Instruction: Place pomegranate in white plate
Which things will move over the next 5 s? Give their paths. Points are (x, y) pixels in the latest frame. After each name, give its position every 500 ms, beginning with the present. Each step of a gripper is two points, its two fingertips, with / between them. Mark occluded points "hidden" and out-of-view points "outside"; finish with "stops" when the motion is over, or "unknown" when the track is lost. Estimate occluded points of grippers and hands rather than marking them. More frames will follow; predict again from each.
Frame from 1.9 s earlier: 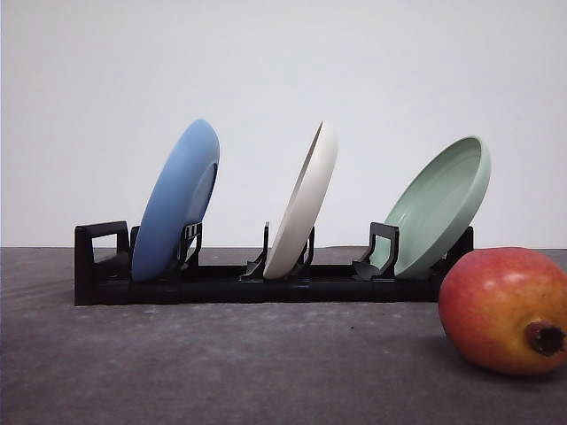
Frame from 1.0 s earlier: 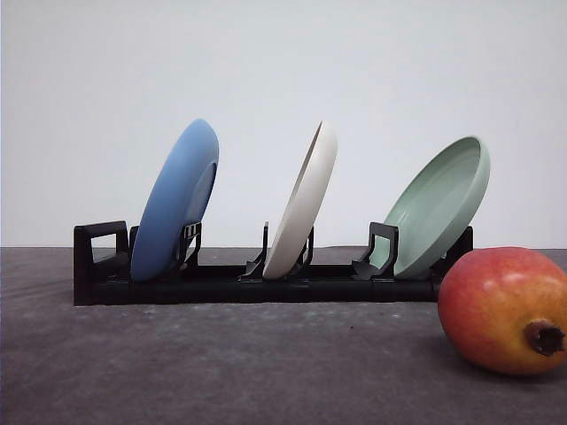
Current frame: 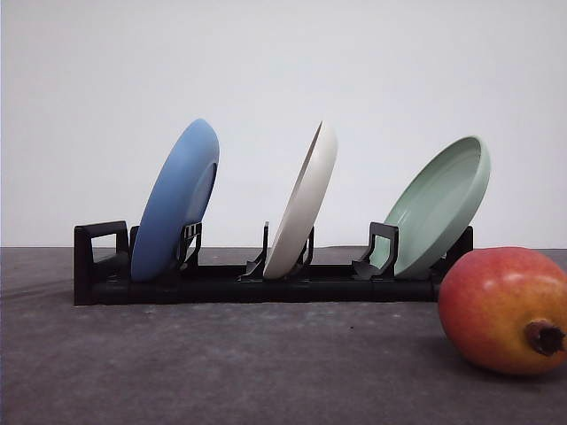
white plate: (302, 201) (302, 201) (302, 201) (302, 201) (302, 200) (302, 198) (321, 155) (279, 127) (237, 100) (189, 223) (164, 342)
robot's left gripper: outside (141, 49)/outside (280, 90)/(324, 47) (320, 162)/(366, 141) (343, 167)/(343, 167) (343, 156)/(343, 156) (376, 88)/(376, 88) outside outside (277, 225)/(277, 225) (286, 400)/(287, 401)

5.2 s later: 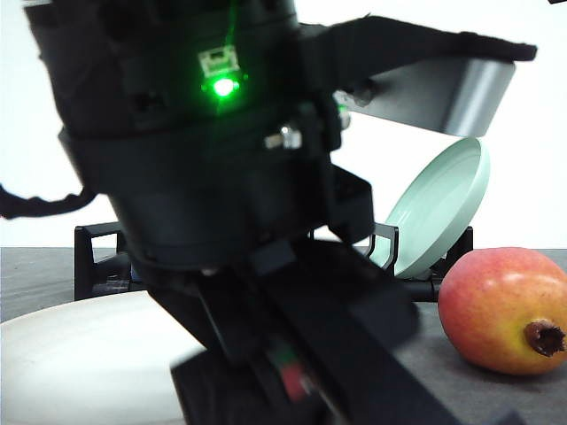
red-orange pomegranate: (507, 311) (507, 311) (507, 311) (510, 308) (517, 300) (491, 271) (326, 206) (179, 307) (173, 310) stops
robot's left gripper: (273, 388)/outside (273, 253)/(355, 296) (177, 12)/outside outside outside outside outside outside outside outside outside
robot's right gripper: outside outside (487, 79)/(548, 136) (455, 248)/(537, 283) (439, 328)/(508, 348) (427, 294)/(474, 307) (240, 204)/(287, 224) (103, 334)/(166, 343) (72, 330)/(182, 345) outside/(305, 59) outside

